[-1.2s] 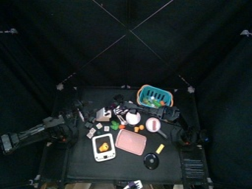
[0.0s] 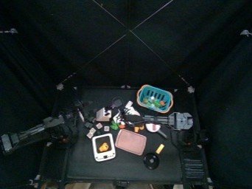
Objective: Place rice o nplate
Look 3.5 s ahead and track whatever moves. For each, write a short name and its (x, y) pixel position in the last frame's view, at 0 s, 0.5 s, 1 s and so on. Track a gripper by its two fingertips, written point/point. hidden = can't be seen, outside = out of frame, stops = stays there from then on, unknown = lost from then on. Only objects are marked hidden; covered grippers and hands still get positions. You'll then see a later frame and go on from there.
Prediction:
robot's right gripper: (119, 115)/(125, 111) (122, 124)/(128, 120) (126, 129)/(132, 126) (128, 140)/(134, 138) (128, 142)/(135, 140) stops

